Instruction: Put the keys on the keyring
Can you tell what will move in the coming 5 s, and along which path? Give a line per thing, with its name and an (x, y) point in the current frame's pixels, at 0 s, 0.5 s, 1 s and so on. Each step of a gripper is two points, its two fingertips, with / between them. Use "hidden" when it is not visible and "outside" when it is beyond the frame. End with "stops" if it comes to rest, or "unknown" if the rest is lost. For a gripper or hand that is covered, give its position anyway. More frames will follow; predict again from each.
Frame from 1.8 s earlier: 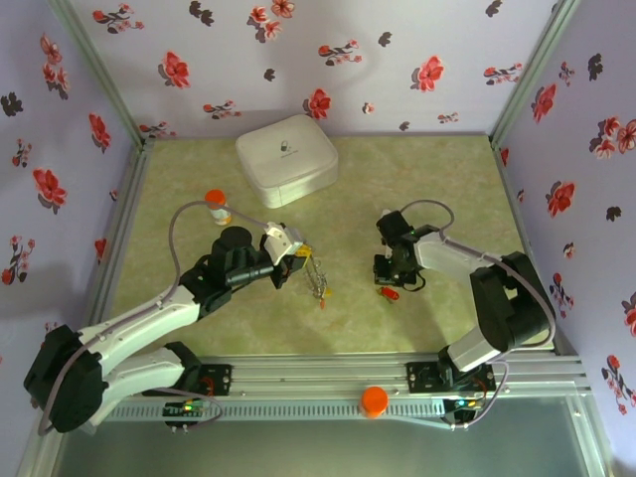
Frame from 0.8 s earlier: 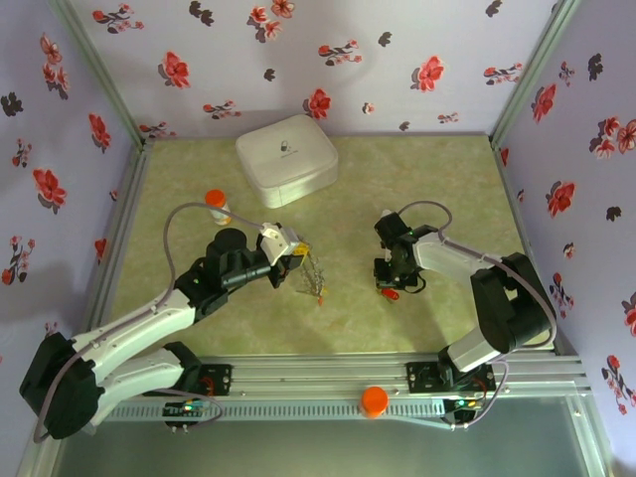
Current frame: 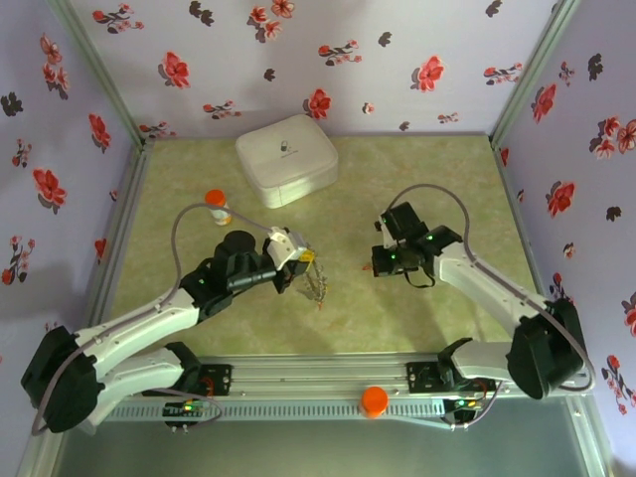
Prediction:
large metal keyring with keys: (315, 274) (328, 281) (331, 282) (332, 282) (332, 282) (333, 280) (332, 279) (330, 279) stops
key with red tag: (371, 266) (355, 262) (347, 268) (340, 271) (339, 269) (342, 270) (346, 273) (347, 275) (342, 272) (336, 274) (333, 277)
robot's left gripper: (314, 256)/(314, 256) (326, 260)/(327, 260) (330, 265)/(330, 265) (331, 266)/(332, 267) (332, 267)/(332, 267) (332, 265)/(332, 265) (329, 260)/(330, 260) (327, 263)/(327, 263) (328, 264)/(328, 264) (324, 266)/(324, 266) (328, 270)/(328, 271)
robot's right gripper: (377, 265)/(378, 265) (361, 254)/(361, 254) (349, 266)/(349, 266) (341, 268)/(341, 268) (340, 267)/(340, 267) (340, 263)/(340, 263) (337, 259)/(337, 259) (336, 264)/(336, 264) (340, 268)/(348, 262) (339, 273)/(345, 260) (334, 274)/(337, 263)

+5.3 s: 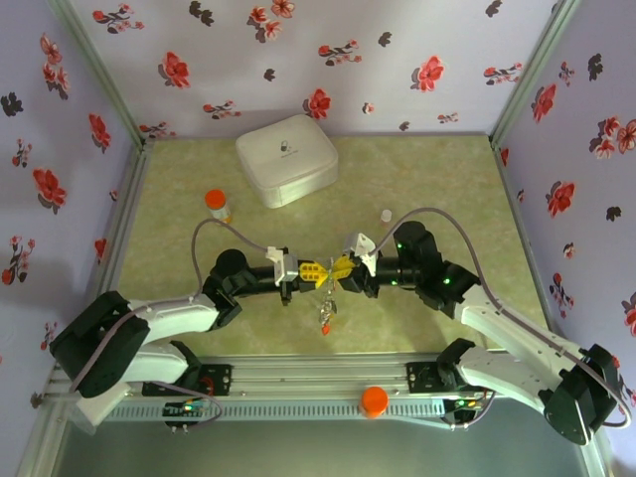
large metal keyring with keys: (330, 285) (329, 286) (329, 288) (325, 291) (325, 294) (324, 294) (323, 293) (328, 291) (329, 300) stops
key with red tag: (335, 281) (334, 283) (335, 288) (331, 292) (332, 292) (332, 289) (330, 284) (329, 280) (330, 288) stops
robot's left gripper: (328, 274)/(328, 274) (328, 274)/(328, 275) (323, 267)/(325, 281) (323, 279)/(324, 286) (322, 281)/(323, 290) (322, 287)/(322, 288) (324, 281)/(324, 281) (327, 281)/(327, 281) (328, 286)/(328, 287) (327, 281)/(328, 294) (329, 286)/(329, 287)
robot's right gripper: (332, 275)/(334, 269) (329, 276)/(330, 273) (332, 278)/(332, 277) (326, 282)/(326, 282) (326, 282)/(326, 282) (323, 285)/(323, 284) (329, 280)/(334, 269) (335, 286)/(340, 273) (332, 286)/(334, 278) (332, 288)/(332, 288) (331, 287)/(331, 287)

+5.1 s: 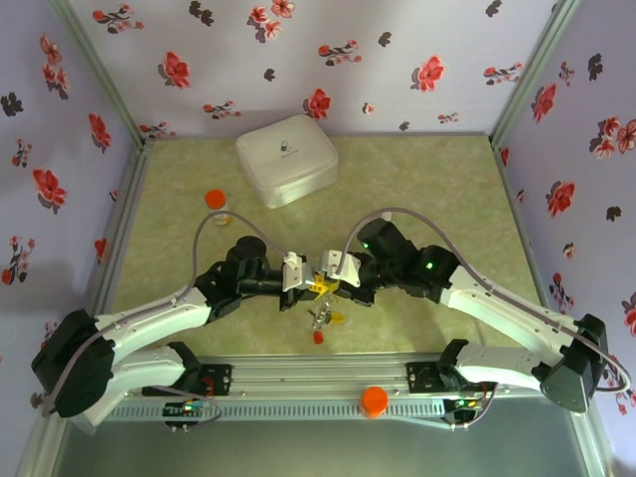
robot's right gripper: (331, 288)/(331, 286) (336, 296)/(340, 283) (332, 289)/(334, 280) (331, 289)/(331, 288) (333, 285)/(333, 285) (333, 286)/(333, 285) (332, 286)/(332, 286) (339, 289)/(343, 274) (337, 289)/(341, 274) (332, 285)/(334, 280) (335, 283)/(335, 282)

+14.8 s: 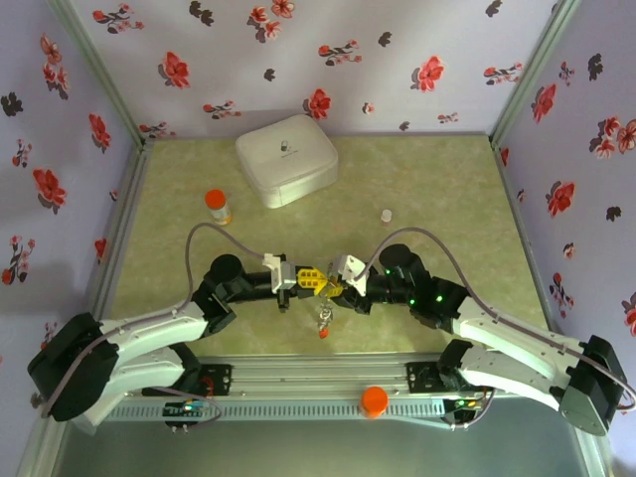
large metal keyring with keys: (327, 293) (326, 294) (325, 293) (325, 296) (323, 300) (326, 299) (327, 290) (276, 287) (297, 284) (319, 283) (322, 283)
key with red tag: (332, 286) (330, 284) (329, 283) (331, 283) (330, 284) (331, 283) (329, 274) (288, 268) (323, 273) (356, 281) (362, 282)
robot's left gripper: (327, 280)/(327, 280) (326, 279)/(326, 280) (325, 280)/(325, 280) (325, 283)/(325, 283) (325, 287)/(325, 288) (325, 287)/(325, 287) (302, 261)/(312, 283) (202, 225)/(230, 232) (205, 234)/(233, 237) (210, 235)/(239, 239) (193, 229)/(224, 230)
robot's right gripper: (327, 290)/(329, 283) (330, 286)/(330, 284) (332, 283)/(332, 282) (330, 290)/(330, 288) (331, 290)/(331, 289) (334, 287)/(334, 285) (332, 269)/(333, 268) (276, 267)/(277, 266) (327, 274)/(327, 273) (372, 288)/(372, 276) (374, 241)/(391, 223)

